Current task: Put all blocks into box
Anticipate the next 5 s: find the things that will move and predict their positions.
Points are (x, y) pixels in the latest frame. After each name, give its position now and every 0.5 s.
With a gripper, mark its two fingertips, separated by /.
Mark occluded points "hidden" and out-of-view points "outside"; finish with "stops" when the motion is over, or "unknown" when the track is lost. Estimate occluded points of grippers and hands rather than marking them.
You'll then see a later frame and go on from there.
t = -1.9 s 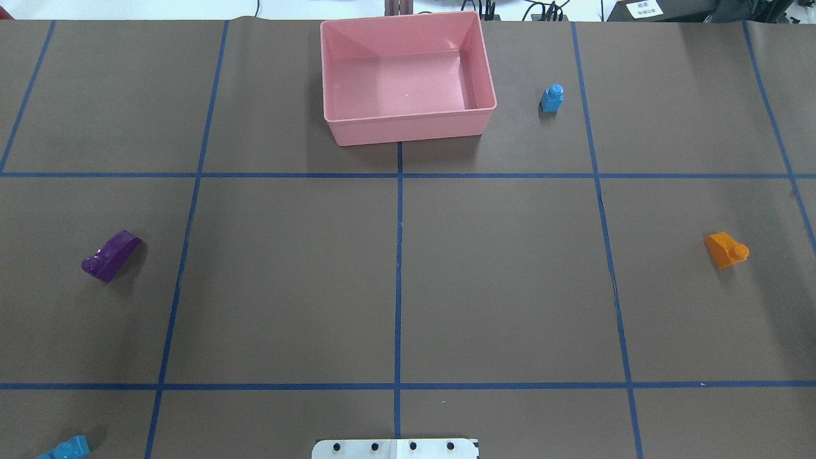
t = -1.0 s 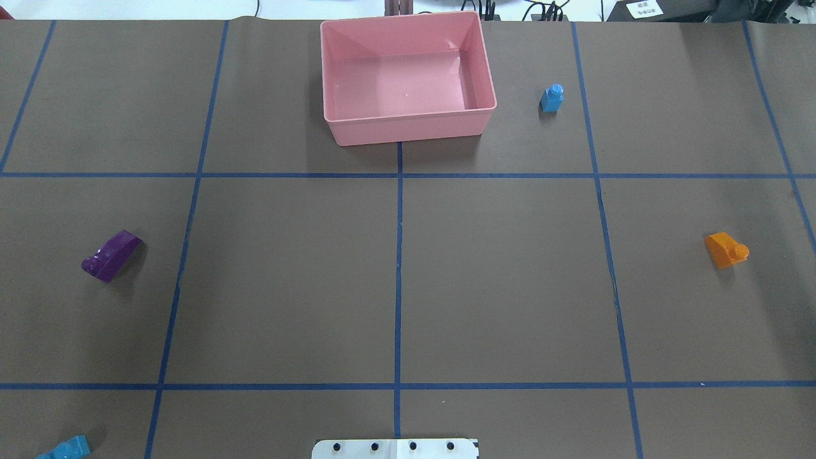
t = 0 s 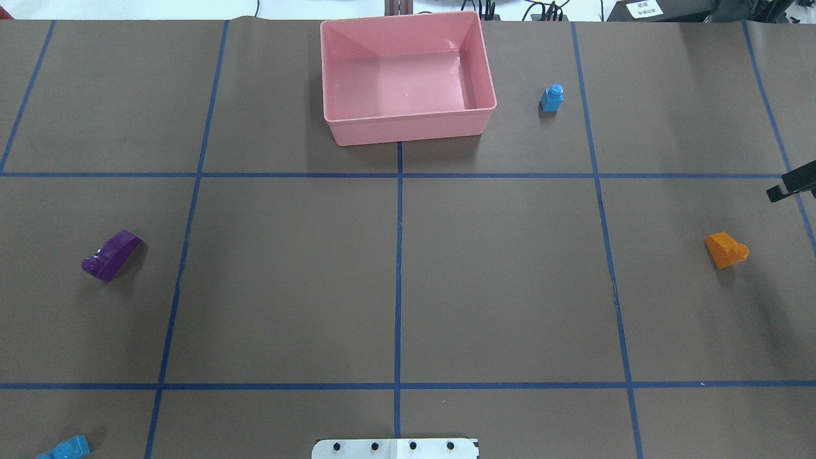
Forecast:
orange block: (727, 250) (727, 250) (727, 250) (727, 247) (725, 213) (690, 146) (597, 83) (534, 56) (488, 44) (461, 72) (433, 100)
robot's left gripper: outside outside outside outside outside/(3, 163) (31, 174)/(72, 189) (87, 217)/(127, 234) (98, 233)/(135, 249) (103, 245)/(120, 253) (92, 261)/(107, 268) (116, 237)/(132, 243)
robot's right gripper: (765, 203)/(805, 199) (719, 237)/(759, 227) (712, 257)/(751, 247) (712, 260)/(728, 256) (715, 230)/(730, 228) (674, 158)/(691, 158) (583, 86)/(602, 90) (498, 51)/(518, 55) (474, 47)/(493, 51) (450, 49)/(468, 52) (433, 43)/(474, 49)

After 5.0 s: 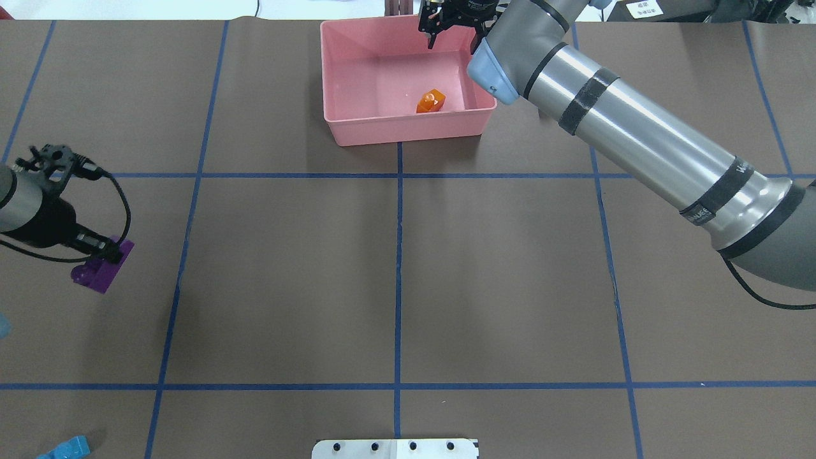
purple block: (102, 265) (210, 145) (290, 64) (320, 52) (351, 39) (357, 43) (365, 57) (383, 101) stops
small blue block: (552, 98) (552, 98) (552, 98) (552, 98) (552, 98) (557, 91) (565, 57) (543, 10) (481, 7) (441, 33) (428, 54)
robot's left gripper: (121, 229)/(137, 235) (215, 113)/(234, 114) (307, 36)/(326, 33) (335, 18)/(354, 15) (345, 28)/(363, 26) (348, 33)/(367, 31) (357, 46)/(375, 44) (345, 43)/(388, 34) (292, 28)/(340, 17) (142, 124)/(192, 126) (53, 250)/(104, 267)
robot's right gripper: (434, 41)/(476, 47) (489, 38)/(534, 38) (529, 70)/(572, 63) (541, 92)/(582, 84) (542, 110)/(579, 102) (547, 101)/(563, 97) (554, 67)/(570, 65) (536, 7)/(554, 7) (468, 7)/(487, 8) (429, 40)/(446, 41) (419, 53)/(437, 55)

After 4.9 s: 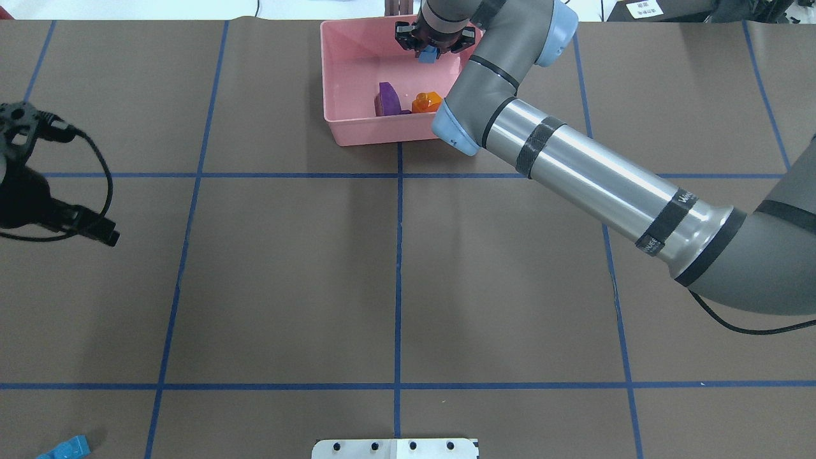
small blue block: (427, 51) (432, 67) stops
long blue block: (64, 451) (64, 451) (64, 451) (64, 451) (64, 451) (64, 451) (64, 453) (64, 455) (101, 378) (142, 293) (203, 189)
robot's left gripper: (67, 226)/(118, 240) (53, 333)/(98, 364) (63, 396)/(101, 434) (36, 424)/outside (34, 431)/outside (34, 439)/outside (45, 457)/outside outside (58, 438)/(75, 449) (126, 319)/(144, 326) (193, 178)/(212, 181)
robot's right gripper: (420, 53)/(437, 54) (405, 42)/(449, 51) (417, 26)/(465, 37) (470, 22)/(529, 20) (557, 23)/(621, 10) (580, 16)/(646, 2) (582, 16)/(648, 2) (603, 14)/outside (732, 98)/(795, 77) outside outside

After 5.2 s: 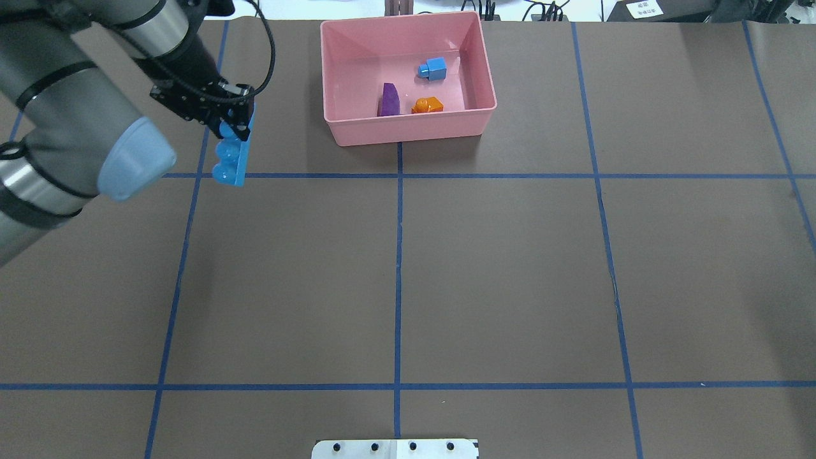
long blue block: (233, 144) (302, 54) (323, 34) (336, 24) (342, 24) (356, 35) (346, 80) stops
green block: hidden hidden hidden hidden hidden hidden hidden hidden (612, 41) (514, 42) (455, 46)
robot's left gripper: (225, 136)/(245, 139) (295, 41)/(315, 40) (313, 18)/(333, 15) (326, 8)/(345, 5) (330, 11)/(349, 8) (352, 24)/(371, 22) (340, 36)/(385, 29) (259, 61)/(313, 59) (124, 133)/(180, 143) (51, 164)/(107, 183) (5, 183)/(57, 209)
robot's right gripper: outside outside outside outside outside outside outside outside (603, 35)/(624, 35) (480, 33)/(498, 34) (443, 39)/(461, 40)

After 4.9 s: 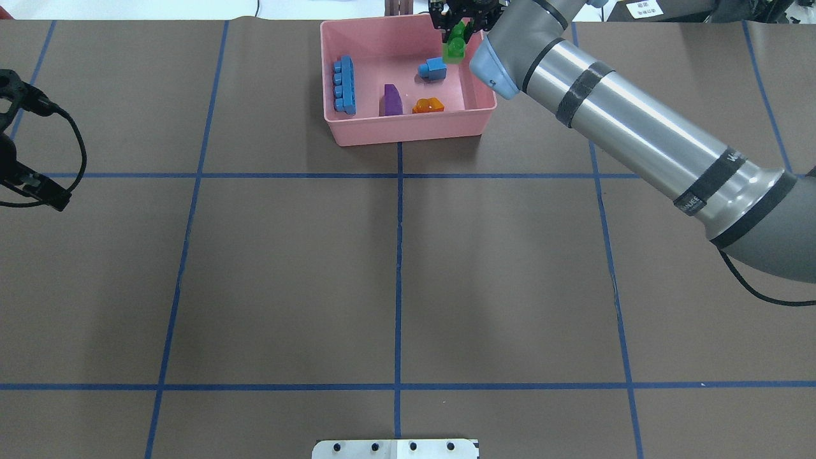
green block: (455, 42) (455, 62) (455, 75) stops
robot's left gripper: (10, 180)/(63, 205) outside/(42, 210) outside outside outside outside outside outside stops
robot's right gripper: (446, 39)/(464, 40) (429, 22)/(476, 25) (537, 0)/(583, 3) (734, 68)/(776, 59) outside outside outside outside outside outside outside

